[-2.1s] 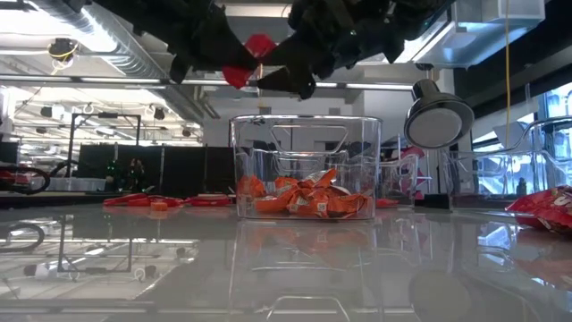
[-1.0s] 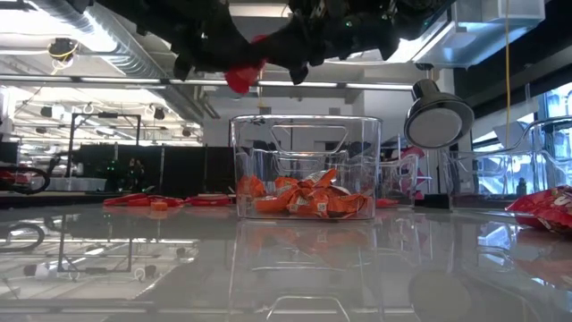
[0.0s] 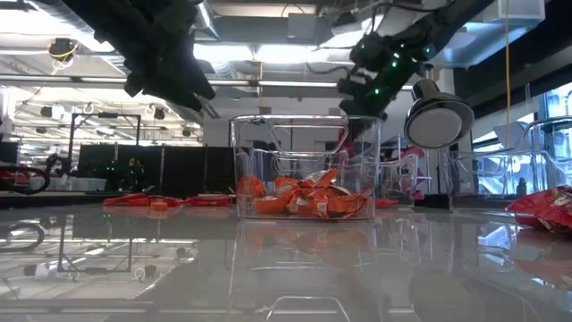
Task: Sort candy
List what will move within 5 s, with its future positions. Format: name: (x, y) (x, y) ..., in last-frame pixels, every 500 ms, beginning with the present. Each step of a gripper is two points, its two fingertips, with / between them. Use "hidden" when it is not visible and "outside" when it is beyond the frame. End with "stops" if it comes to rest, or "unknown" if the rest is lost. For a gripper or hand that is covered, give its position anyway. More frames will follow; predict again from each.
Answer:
red candy packet: (209, 200) (209, 200) (209, 200) (209, 200) (210, 197) (215, 180) (220, 163) (241, 99) (254, 59) stops
robot's left gripper: (201, 107)/(212, 97) (202, 107)/(213, 97) (209, 122)/(222, 118) (198, 173)/(209, 172) (208, 202)/(215, 203) (209, 203)/(212, 203) (221, 161)/(222, 160) (241, 97)/(241, 97) (257, 50)/(257, 50) (257, 50)/(257, 49) (255, 54)/(256, 42)
robot's right gripper: (341, 141)/(343, 141) (340, 151)/(346, 151) (331, 130)/(339, 139) (323, 125)/(327, 133) (324, 126)/(329, 134) (324, 126)/(329, 134) (321, 122)/(325, 131) (286, 83)/(285, 98) (257, 44)/(257, 64) (253, 38)/(253, 54) (259, 53)/(260, 59)

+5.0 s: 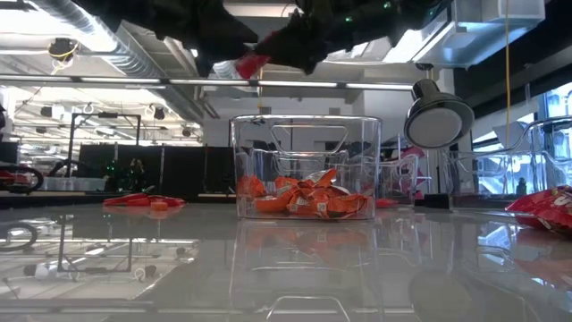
red candy packet: (256, 59) (325, 98) (335, 117) (341, 128) hidden hidden hidden hidden hidden hidden hidden
red candy packet: (168, 202) (168, 202) (168, 202) (168, 202) (168, 202) (168, 202) (168, 202) (173, 191) (194, 135) (214, 86) (232, 66)
robot's left gripper: (255, 54)/(256, 42) (206, 99)/(211, 91) (204, 105)/(210, 97) (174, 121)/(186, 118) (165, 151)/(178, 150) (166, 189)/(177, 192) (170, 202)/(177, 205) (175, 200)/(175, 200) (207, 133)/(207, 132) (211, 53)/(211, 53) (232, 20)/(232, 20)
robot's right gripper: (259, 53)/(260, 59) (321, 103)/(325, 102) (330, 130)/(338, 131) (329, 137)/(343, 141) (329, 143)/(341, 146) (330, 144)/(342, 147) (330, 144)/(342, 147) (330, 144)/(343, 147) (317, 130)/(326, 140) (279, 75)/(280, 93) (249, 34)/(250, 55)

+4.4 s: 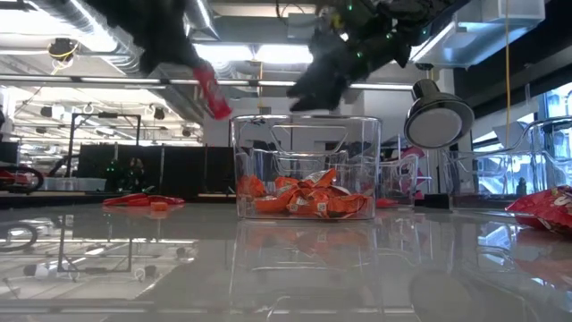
red candy packet: (211, 90) (228, 70) (246, 50) (251, 48) (289, 69) (331, 109) (338, 140) hidden hidden hidden hidden
red candy packet: (127, 199) (127, 199) (127, 199) (127, 199) (127, 199) (127, 199) (127, 199) (127, 199) (127, 199) (128, 198) (135, 189)
robot's left gripper: (206, 69)/(206, 69) (228, 22)/(228, 22) (234, 21)/(234, 21) (235, 26)/(236, 24) (212, 55)/(217, 40) (177, 104)/(189, 99) (168, 120)/(182, 116) (148, 151)/(167, 150) (122, 178)/(142, 182) (117, 198)/(136, 203) (127, 202)/(132, 203)
robot's right gripper: (287, 92)/(291, 108) (255, 22)/(253, 45) (248, 48)/(249, 56) (249, 53)/(249, 54) (285, 66)/(285, 66) (332, 116)/(333, 116) (338, 142)/(345, 142) (325, 118)/(332, 125) (318, 112)/(324, 119) (325, 124)/(330, 130) (326, 126)/(332, 132)

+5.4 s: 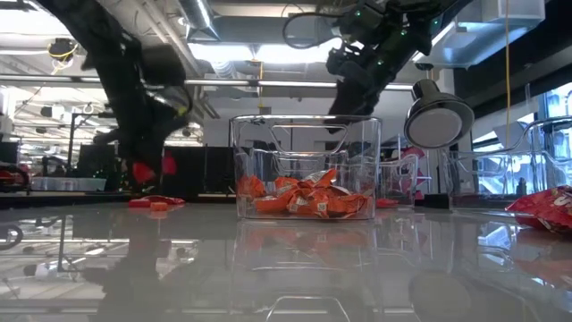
red candy packet: (154, 168) (189, 104) (224, 40) (239, 14) (247, 18) (282, 47) (315, 93) (341, 138) hidden hidden hidden
robot's left gripper: (155, 176)/(158, 176) (206, 125)/(208, 122) (246, 37)/(246, 32) (254, 15)/(253, 9) (254, 12)/(254, 6) (249, 47)/(250, 25) (216, 111)/(227, 95) (217, 110)/(227, 95) (216, 110)/(227, 95) (185, 139)/(203, 132) (148, 176)/(170, 174)
robot's right gripper: (325, 125)/(331, 131) (304, 99)/(307, 112) (263, 11)/(258, 38) outside outside (258, 12)/(258, 14) (330, 114)/(331, 114) (338, 152)/(339, 152) (345, 160)/(354, 157) (338, 137)/(348, 136) (314, 97)/(320, 106)

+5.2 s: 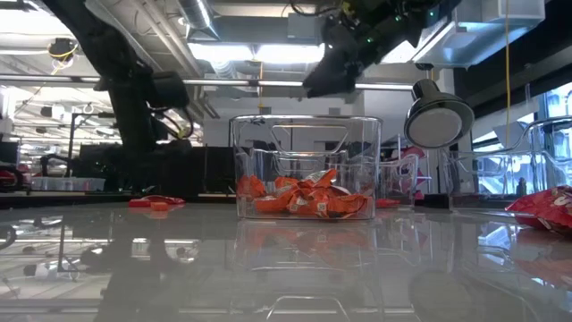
red candy packet: (147, 203) (145, 203) (142, 203) (146, 195) (167, 160) (220, 70) (216, 63) (218, 65) (220, 67) (239, 59) (297, 82)
robot's left gripper: (141, 188)/(163, 188) (125, 199)/(149, 200) (128, 209)/(151, 208) (134, 207)/(147, 207) (171, 165)/(183, 160) (226, 71)/(231, 59) (220, 61)/(226, 50) (221, 61)/(228, 50) (221, 60)/(228, 49) (210, 55)/(219, 39) (177, 112)/(190, 102)
robot's right gripper: (304, 85)/(309, 95) (304, 86)/(307, 96) (305, 86)/(307, 96) (305, 86)/(307, 97) (304, 85)/(307, 97) (260, 59)/(264, 77) (234, 69)/(244, 88) (205, 50)/(215, 74) (208, 62)/(213, 71) (224, 66)/(226, 68) (300, 88)/(301, 88)

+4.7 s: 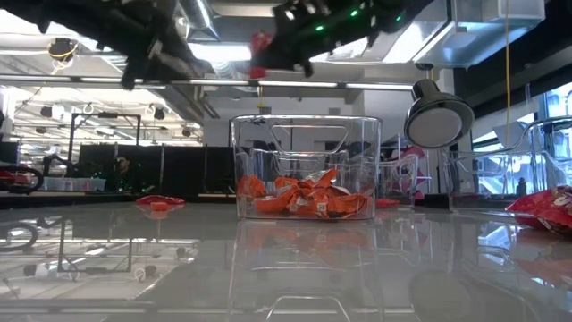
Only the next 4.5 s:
red candy packet: (259, 55) (322, 100) (344, 138) hidden hidden hidden hidden hidden hidden hidden
robot's left gripper: (192, 77)/(203, 63) (177, 118)/(191, 109) (178, 128)/(192, 120) (178, 127)/(192, 120) (165, 150)/(190, 144) (158, 185)/(180, 188) (161, 191)/(180, 196) (170, 198)/(187, 200) (168, 204)/(187, 201) (166, 179)/(188, 179)
robot's right gripper: (255, 63)/(256, 64) (320, 108)/(321, 109) (341, 141)/(343, 141) (337, 140)/(346, 145) (319, 127)/(327, 135) (323, 130)/(330, 138) stops

